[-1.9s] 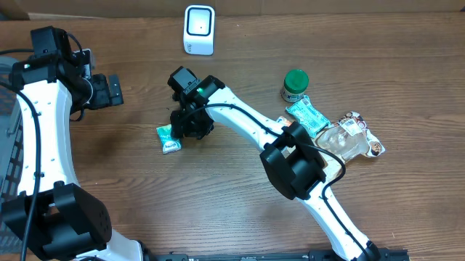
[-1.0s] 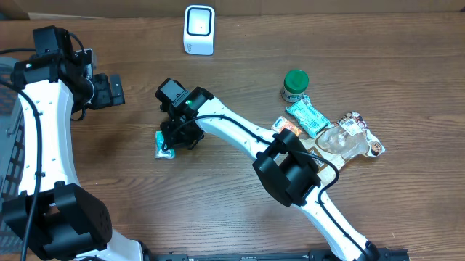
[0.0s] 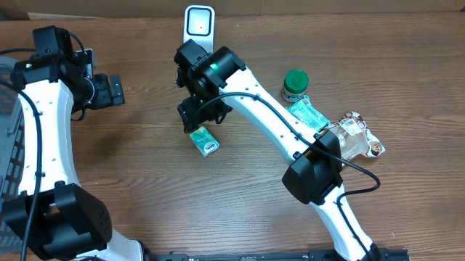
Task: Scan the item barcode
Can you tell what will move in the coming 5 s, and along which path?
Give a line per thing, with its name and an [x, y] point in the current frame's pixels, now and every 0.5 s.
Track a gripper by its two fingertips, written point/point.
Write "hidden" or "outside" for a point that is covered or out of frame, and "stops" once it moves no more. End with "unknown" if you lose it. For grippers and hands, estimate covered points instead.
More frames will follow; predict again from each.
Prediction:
small teal tissue pack: [204, 141] [204, 141] [206, 124] [206, 116] [206, 116] [206, 116] [206, 116] [205, 118] [206, 113] [213, 86] [224, 71]
robot's right gripper: [189, 129]/[210, 117] [182, 161]/[190, 158] [219, 130]/[228, 128] [220, 114]/[233, 109] [217, 107]/[235, 105] [212, 109]/[228, 109] [208, 121]/[220, 122] [203, 129]/[212, 130] [209, 131]/[209, 131] [216, 101]/[216, 101] [234, 84]/[234, 84]

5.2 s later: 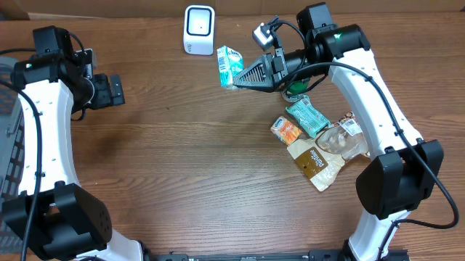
small teal tissue pack: [230, 67] [222, 95] [221, 46] hidden [207, 24] [213, 37] [227, 73] [241, 108] [255, 130] [267, 140] [267, 140]
robot's right gripper: [235, 84]/[235, 84] [229, 108]/[229, 108] [227, 42]/[227, 42] [215, 12]/[215, 12] [216, 26]/[216, 26] [217, 27]/[217, 27] [236, 29]/[236, 29] [250, 120]/[250, 120] [260, 133]/[266, 132] [264, 128]/[289, 127] [275, 100]/[316, 93]

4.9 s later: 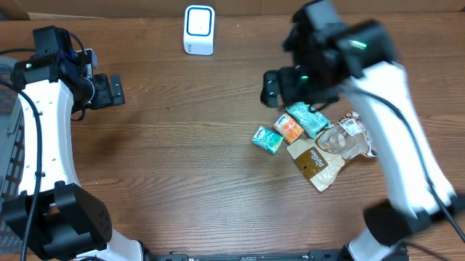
robot's right gripper: [266, 101]/[306, 96] [292, 109]/[337, 98] [292, 109]/[336, 98] [333, 118]/[380, 114] [343, 120]/[388, 116] [335, 139]/[375, 133] [320, 147]/[357, 140] [306, 156]/[341, 145] stops

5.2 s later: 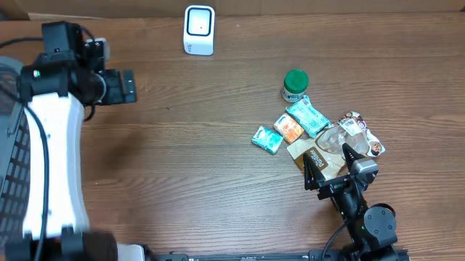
robot's left gripper: [96, 91]/[137, 87] [87, 50]/[138, 53] [96, 96]/[144, 99] [108, 135]/[153, 137] [117, 148]/[159, 149] [122, 152]/[162, 153] stops

